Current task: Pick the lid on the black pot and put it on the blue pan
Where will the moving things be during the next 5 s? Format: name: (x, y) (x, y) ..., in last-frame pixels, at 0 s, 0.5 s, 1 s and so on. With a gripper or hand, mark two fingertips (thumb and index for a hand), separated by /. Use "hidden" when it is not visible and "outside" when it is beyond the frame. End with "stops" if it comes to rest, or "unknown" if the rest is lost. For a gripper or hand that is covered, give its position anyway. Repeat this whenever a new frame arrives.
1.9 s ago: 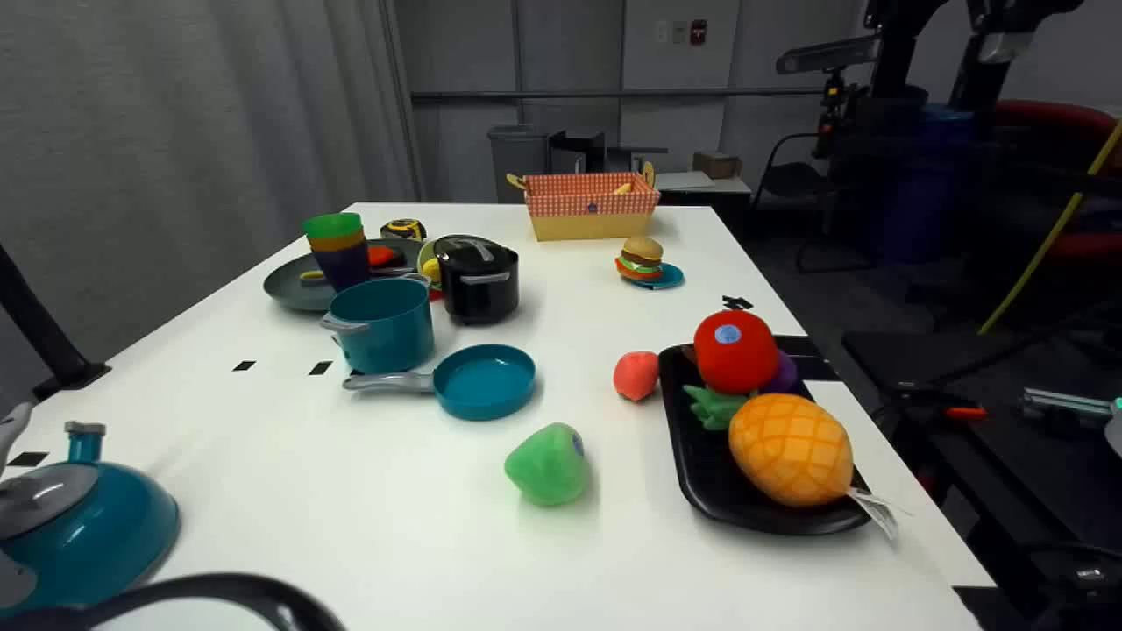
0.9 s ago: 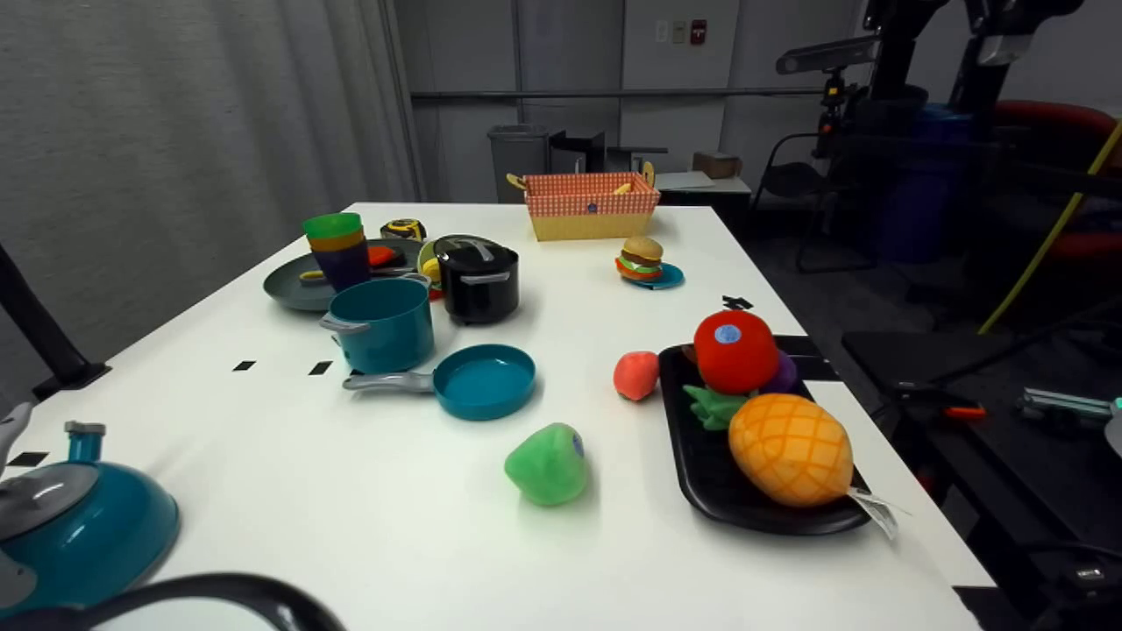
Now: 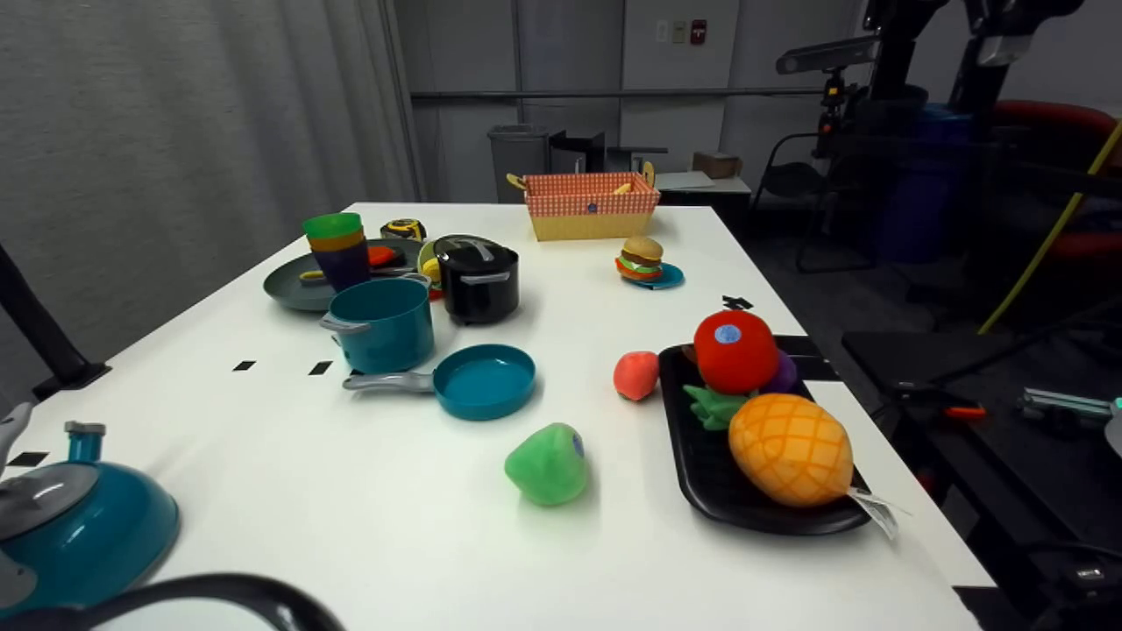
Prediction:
human hand: outside outside outside outside outside (1094, 65)/(1066, 61) (1088, 72)/(1063, 67) outside outside (1080, 97)/(1056, 91) (1064, 126)/(1040, 131)
gripper: (885, 94)/(961, 109) (826, 38)/(876, 38) outside outside outside (547, 54)/(511, 64) (530, 103)/(488, 120) (522, 106)/(479, 123) (526, 140)/(487, 161) (531, 190)/(495, 214) (518, 199)/(481, 221)

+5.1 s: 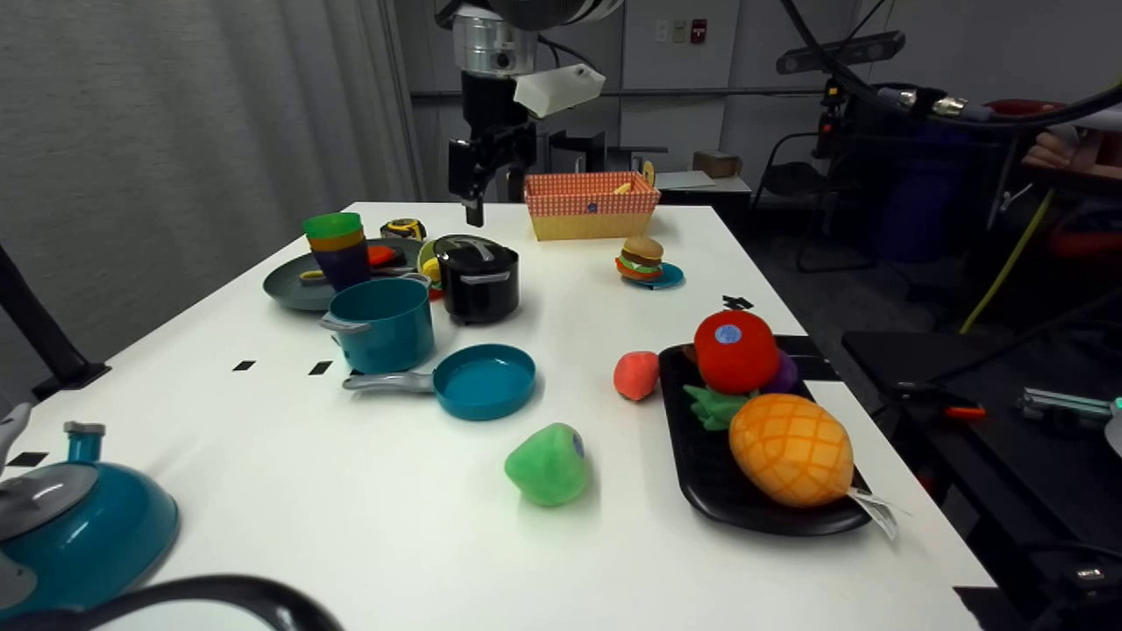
glass pot lid: (473, 251) (473, 251) (473, 251) (472, 251) (463, 247) (444, 228) (437, 226) (463, 257) (512, 314) (515, 346) (503, 349)
human hand: (1062, 130)/(1038, 137) (1053, 145)/(1028, 150) (1042, 150)/(1019, 154) (1041, 147)/(1018, 151) (1047, 140)/(1024, 144) outside outside outside outside outside (1110, 161)/(1090, 165)
gripper: (516, 201)/(479, 223) (500, 213)/(462, 236) (492, 226)/(454, 250) (485, 243)/(457, 263) (470, 246)/(464, 250) (455, 224)/(449, 228) (438, 206)/(432, 209) (470, 243)/(465, 247) (513, 300)/(511, 306) (517, 332)/(515, 339) (506, 336)/(504, 343)

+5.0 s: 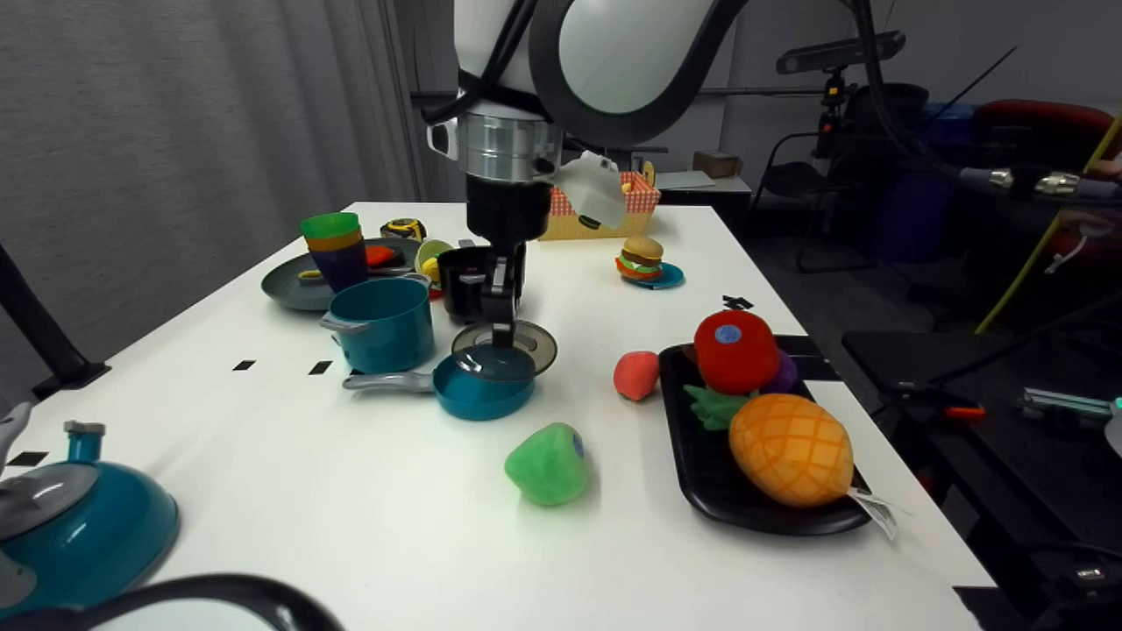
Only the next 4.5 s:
glass pot lid: (503, 349) (487, 350) (482, 354) (479, 358) stops
gripper: (506, 336)/(504, 343) (488, 338)/(486, 344) (482, 340)/(480, 347) (480, 344)/(478, 351) (483, 332)/(474, 360) (483, 311)/(468, 355) (474, 268)/(456, 307) (497, 216)/(481, 249) (535, 145)/(526, 169) (552, 133)/(546, 155)

